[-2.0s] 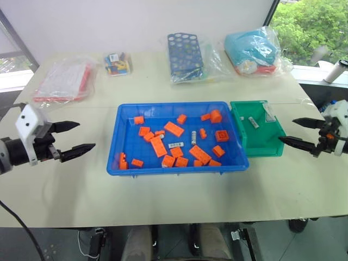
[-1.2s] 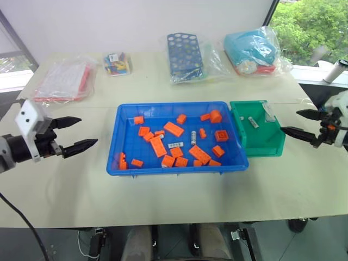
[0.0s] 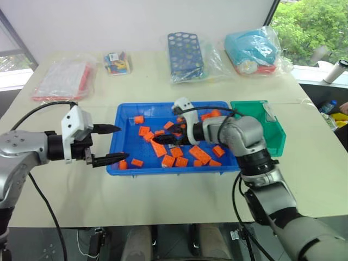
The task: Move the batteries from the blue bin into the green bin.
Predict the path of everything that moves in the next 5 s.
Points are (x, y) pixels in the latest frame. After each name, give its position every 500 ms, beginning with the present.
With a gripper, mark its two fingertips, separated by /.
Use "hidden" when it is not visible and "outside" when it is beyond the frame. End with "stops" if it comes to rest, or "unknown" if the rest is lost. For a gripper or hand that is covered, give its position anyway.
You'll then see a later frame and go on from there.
white battery: hidden (156, 138) (156, 138) (156, 139) hidden (154, 139) (154, 139) (155, 139) (155, 140) (154, 140) (179, 108)
white battery: (176, 145) hidden hidden hidden hidden (164, 146) (164, 146) (164, 146) (164, 146) (166, 148) (170, 148)
long orange brick: (158, 146) (157, 146) (156, 148) (145, 156) (136, 162) (136, 164) (136, 164) (136, 164) (136, 164) (136, 164) (139, 163)
square orange brick: (168, 161) (167, 162) (167, 162) (164, 163) (161, 163) (162, 157) (162, 157) (162, 157) (162, 157) (162, 158) (165, 157)
small orange brick: (137, 163) (135, 163) (135, 163) (135, 164) (129, 169) (129, 169) (129, 169) (129, 169) (129, 169) (129, 169) (132, 167)
left gripper: (121, 129)/(129, 155) (121, 128)/(130, 153) (122, 123)/(132, 148) (121, 121)/(132, 146) (121, 122)/(131, 147) (122, 125)/(132, 149) (126, 121)/(136, 146) (125, 121)/(136, 146) (125, 120)/(135, 145) (125, 121)/(135, 146) (129, 125)/(139, 150)
right gripper: (166, 129)/(152, 139) (165, 138)/(151, 147) (157, 141)/(148, 148) (144, 152)/(137, 157) (134, 158)/(129, 164) (150, 135)/(144, 147) (158, 128)/(153, 139) (156, 132)/(152, 143) (155, 136)/(153, 148) (153, 137)/(152, 141) (177, 106)/(175, 110)

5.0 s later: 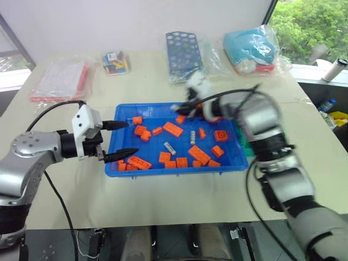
white battery: (170, 148) (169, 148) (169, 148) (171, 148) (172, 149) (166, 155) (166, 155) (168, 152) (186, 146) (224, 141) hidden
square orange brick: (165, 157) (164, 157) (164, 158) (165, 157) (166, 157) (160, 160) stops
left gripper: (129, 125)/(139, 150) (133, 123)/(143, 148) (136, 123)/(145, 148) (136, 126)/(147, 150) (136, 125)/(147, 150) (136, 122)/(146, 146) (137, 122)/(147, 146) (138, 123)/(148, 147) (139, 122)/(149, 147) (143, 120)/(153, 145) (146, 119)/(156, 143)
right gripper: (177, 106)/(175, 110) (219, 101)/(209, 109) (218, 104)/(206, 114) (173, 140)/(164, 151) (171, 145)/(179, 157) (179, 139)/(175, 144) (172, 144)/(165, 154) (171, 146)/(165, 154) (181, 139)/(176, 145) (202, 125)/(194, 131) (214, 117)/(197, 128)

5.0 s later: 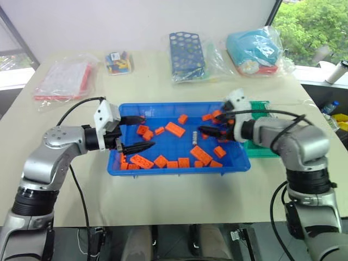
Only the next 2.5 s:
white battery: hidden hidden (251, 135) hidden (252, 136) (247, 141)
white battery: (195, 138) (194, 138) (193, 138) (198, 134) (255, 131) (257, 132)
left gripper: (146, 119)/(156, 143) (141, 121)/(151, 145) (139, 120)/(150, 144) (140, 119)/(151, 143) (138, 121)/(148, 144) (116, 110)/(125, 134)
right gripper: (214, 117)/(197, 128) (196, 134)/(180, 145) (194, 135)/(186, 140) (200, 132)/(195, 135) (259, 116)/(252, 119) (284, 115)/(278, 133)

